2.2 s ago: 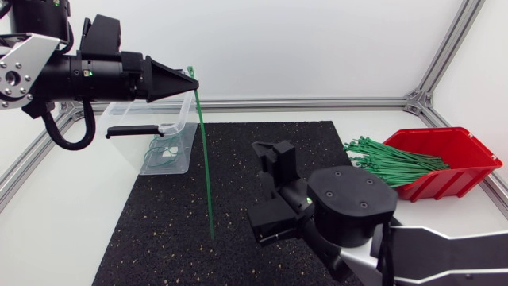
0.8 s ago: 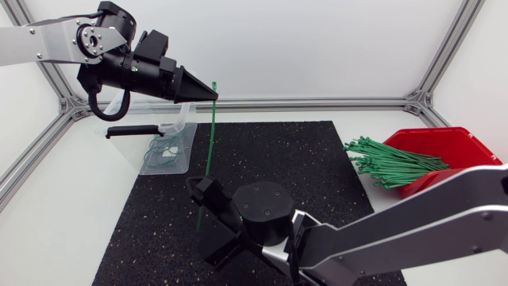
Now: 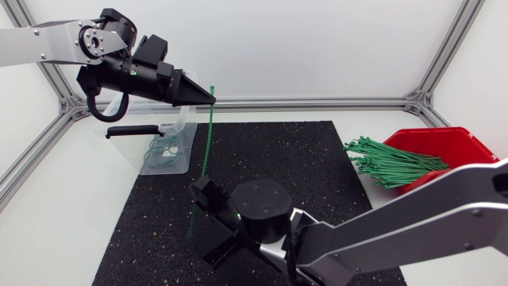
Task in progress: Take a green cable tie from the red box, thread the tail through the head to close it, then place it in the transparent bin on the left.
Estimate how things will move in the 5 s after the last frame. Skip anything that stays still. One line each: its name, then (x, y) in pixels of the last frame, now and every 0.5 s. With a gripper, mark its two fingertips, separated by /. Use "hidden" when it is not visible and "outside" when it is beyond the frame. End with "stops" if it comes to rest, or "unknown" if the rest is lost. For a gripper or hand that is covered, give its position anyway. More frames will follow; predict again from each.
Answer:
green cable tie: (206, 161) (202, 166) (200, 167) (197, 169) (193, 173) (189, 180) (187, 182) (186, 180) (185, 180) (184, 183) (183, 187)
robot's left gripper: (216, 103)/(216, 103) (216, 106)/(216, 106) (213, 107)/(213, 107) (209, 105)/(209, 105) (210, 112)/(210, 112) (203, 117)/(203, 117) (202, 117)/(202, 117) (201, 115)/(201, 115) (201, 118)/(201, 118) (200, 119)/(200, 119) (200, 122)/(200, 122)
robot's right gripper: (197, 192)/(189, 184) (190, 187)/(185, 180) (181, 197)/(176, 191) (183, 205)/(177, 198) (179, 202)/(173, 194) (169, 216)/(163, 209) (171, 221)/(165, 215) (179, 228)/(172, 222) (184, 229)/(175, 220) (183, 230)/(174, 222) (176, 230)/(166, 224)

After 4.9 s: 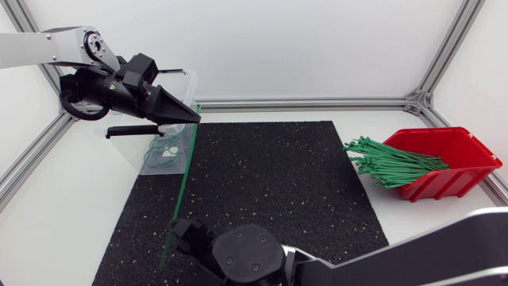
green cable tie: (183, 186) (183, 190) (183, 193) (183, 182) (184, 174) (188, 172) (194, 166) (197, 166) (200, 172) (202, 174) (202, 169)
robot's left gripper: (200, 121)/(200, 121) (202, 124)/(202, 124) (202, 126)/(202, 126) (192, 128)/(192, 128) (186, 129)/(186, 129) (185, 129)/(185, 129) (184, 129)/(184, 129) (183, 131)/(183, 131) (184, 139)/(184, 139) (187, 140)/(186, 140) (195, 131)/(195, 131)
robot's right gripper: (178, 229)/(169, 222) (169, 228)/(166, 226) (164, 224)/(164, 224) (170, 199)/(170, 199) (178, 203)/(178, 203) (185, 202)/(185, 202) (195, 196)/(195, 196) (192, 193)/(192, 193) (199, 212)/(199, 212) (216, 204)/(216, 204) (201, 202)/(201, 202)

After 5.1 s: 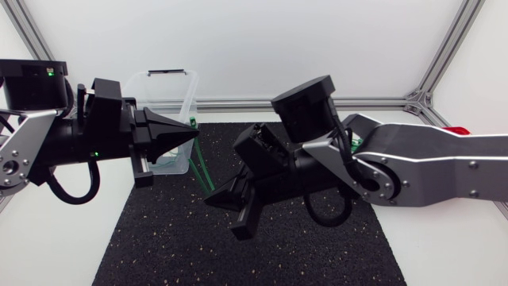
green cable tie: (202, 168) (214, 171) (213, 174) (213, 177) stops
robot's left gripper: (199, 134)/(199, 134) (207, 151)/(207, 151) (206, 148)/(206, 148) (209, 157)/(209, 157) (208, 154)/(208, 154) (207, 158)/(207, 158) (207, 158)/(207, 158) (207, 157)/(207, 157) (205, 156)/(205, 156) (207, 156)/(207, 156) (209, 160)/(209, 160)
robot's right gripper: (203, 203)/(203, 203) (215, 190)/(215, 190) (214, 195)/(214, 195) (213, 195)/(213, 195) stops

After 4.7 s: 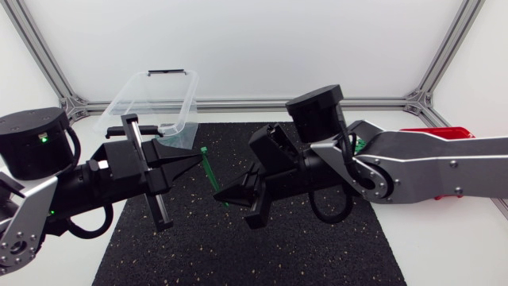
green cable tie: (214, 177) (214, 180) (215, 184) (216, 186) (218, 187) (220, 187) (220, 206) (213, 198) (201, 191) (200, 202) (198, 213)
robot's left gripper: (208, 156)/(208, 156) (209, 160)/(209, 160) (214, 170)/(214, 170) (211, 165)/(211, 165) (215, 174)/(215, 174) (220, 179)/(220, 179) (220, 191)/(220, 191) (213, 181)/(213, 181) (203, 174)/(203, 174) (208, 184)/(208, 184) (207, 198)/(207, 198)
robot's right gripper: (212, 198)/(212, 198) (213, 199)/(213, 199) (214, 202)/(214, 202) (215, 202)/(215, 202) (217, 201)/(217, 201) (217, 199)/(217, 199) (216, 189)/(226, 173) (236, 167)/(258, 144) (238, 175)/(260, 146) (224, 194)/(241, 150) (213, 193)/(222, 151)

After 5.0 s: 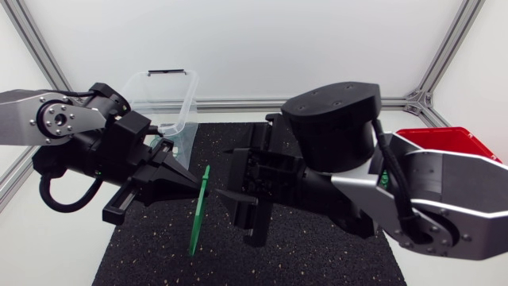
green cable tie: (198, 213) (195, 212) (193, 212) (189, 212) (185, 206) (175, 195) (173, 150) (169, 92) (158, 84) (161, 128) (162, 158)
robot's left gripper: (207, 198)/(207, 198) (206, 196)/(206, 196) (206, 196)/(206, 196) (202, 199)/(202, 199) (199, 196)/(199, 196) (192, 190)/(192, 190) (186, 144)/(186, 144) (171, 81)/(171, 81) (150, 71)/(150, 71) (138, 85)/(154, 92) (120, 89)/(152, 101)
robot's right gripper: (213, 193)/(222, 151) (205, 181)/(209, 155) (202, 179)/(204, 164) (202, 174)/(203, 173) (205, 172)/(205, 172) (205, 172)/(205, 172) (220, 187)/(225, 160) (221, 192)/(231, 150) (231, 169)/(249, 130) (250, 158)/(271, 121) (284, 134)/(313, 99)

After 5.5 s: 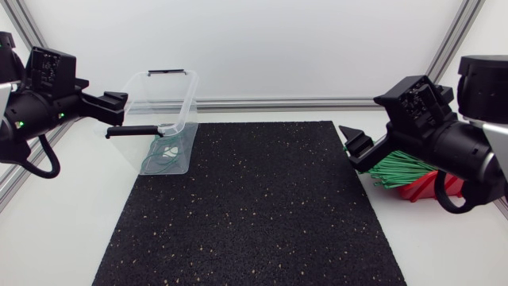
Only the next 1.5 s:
robot's left gripper: (90, 83)/(131, 97) (65, 100)/(112, 114) (49, 128)/(101, 138) (57, 162)/(105, 168)
robot's right gripper: (334, 130)/(372, 100) (380, 131)/(428, 104) (390, 155)/(440, 137) (394, 171)/(441, 166)

